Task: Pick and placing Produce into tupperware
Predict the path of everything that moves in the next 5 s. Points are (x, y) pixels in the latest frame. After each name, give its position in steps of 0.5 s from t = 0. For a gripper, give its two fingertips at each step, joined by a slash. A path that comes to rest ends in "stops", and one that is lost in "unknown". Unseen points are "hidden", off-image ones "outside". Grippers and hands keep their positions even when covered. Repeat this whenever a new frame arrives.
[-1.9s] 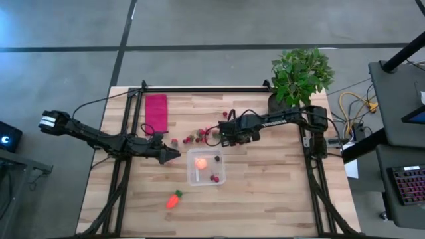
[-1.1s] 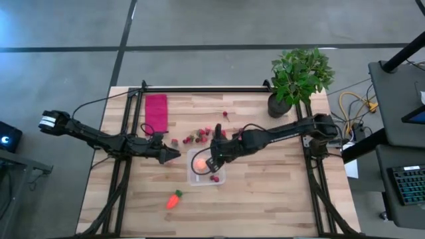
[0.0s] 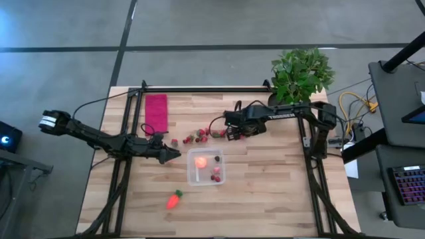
red strawberry: (241, 136) (241, 136) (241, 136) hidden hidden hidden (196, 174) stops
robot's right gripper: (237, 137)/(246, 135) (238, 136)/(247, 135) (238, 134)/(243, 133) (238, 134)/(242, 133) (223, 150)/(227, 147) (210, 169)/(213, 163) (230, 131)/(239, 126) (234, 128)/(242, 126) stops

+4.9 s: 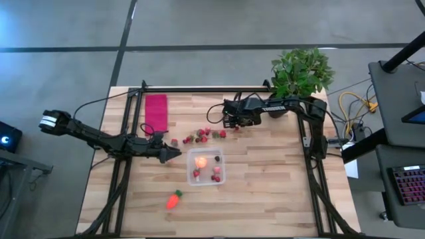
dark red cherry: (237, 128) hidden hidden hidden hidden hidden hidden (209, 163) stops
robot's right gripper: (233, 126)/(241, 125) (231, 127)/(239, 126) (233, 129)/(241, 127) (235, 130)/(239, 129) (235, 134)/(237, 133) (227, 142)/(228, 141) (211, 160)/(214, 157) (218, 127)/(226, 124) (223, 115)/(230, 111) stops

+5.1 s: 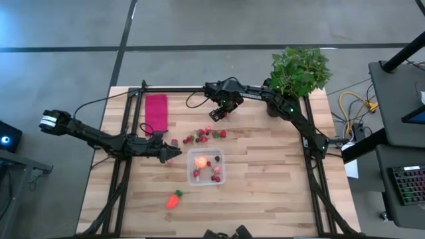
red cherry: (225, 114) hidden hidden hidden (201, 173) stops
robot's right gripper: (222, 117)/(228, 113) (224, 116)/(226, 114) (219, 118)/(221, 117) (211, 159)/(213, 155) (218, 139)/(224, 131) (224, 130)/(227, 122) (223, 136)/(224, 127) (224, 138)/(224, 130) (222, 138)/(223, 130) (223, 137)/(223, 132) (218, 132)/(219, 126)

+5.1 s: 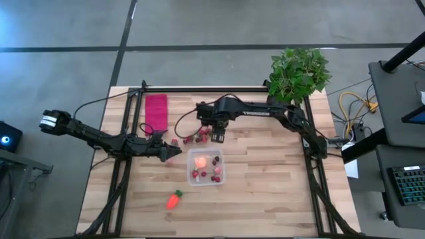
red strawberry: (207, 133) hidden hidden hidden hidden hidden hidden hidden hidden (211, 158) (212, 159)
robot's right gripper: (218, 130)/(219, 125) (214, 164)/(214, 158) (212, 156)/(216, 144) (214, 132)/(219, 124) (211, 135)/(214, 127) (210, 136)/(213, 128) (210, 137)/(212, 133) (207, 142)/(209, 139) (208, 156)/(210, 148) (209, 128)/(215, 122) (207, 128)/(212, 122)

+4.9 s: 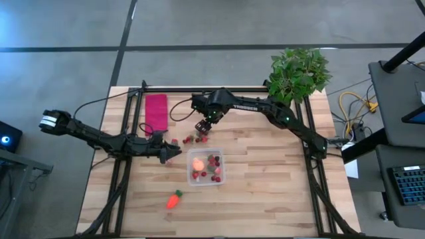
robot's right gripper: (206, 128)/(212, 122) (206, 130)/(212, 125) (206, 130)/(211, 126) (207, 129)/(209, 127) (209, 129)/(210, 128) (210, 159)/(212, 155) (203, 159)/(207, 148) (208, 164)/(210, 150) (217, 197)/(214, 185) (251, 158)/(249, 147) (261, 139)/(260, 129)

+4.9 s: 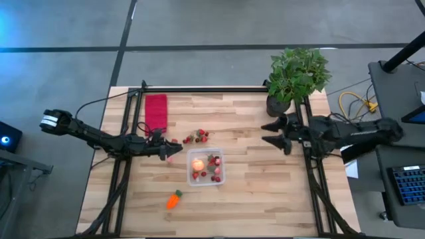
robot's left gripper: (182, 145)/(183, 147) (181, 144)/(183, 146) (182, 144)/(182, 145) (182, 149)/(183, 156) (161, 169)/(166, 175) (161, 191)/(166, 198) (166, 195)/(171, 203) (175, 200)/(181, 205) (175, 201)/(181, 206) (142, 169)/(150, 174) (141, 169)/(150, 169)
robot's right gripper: (263, 138)/(262, 128) (266, 143)/(261, 134) (263, 146)/(261, 137) stops

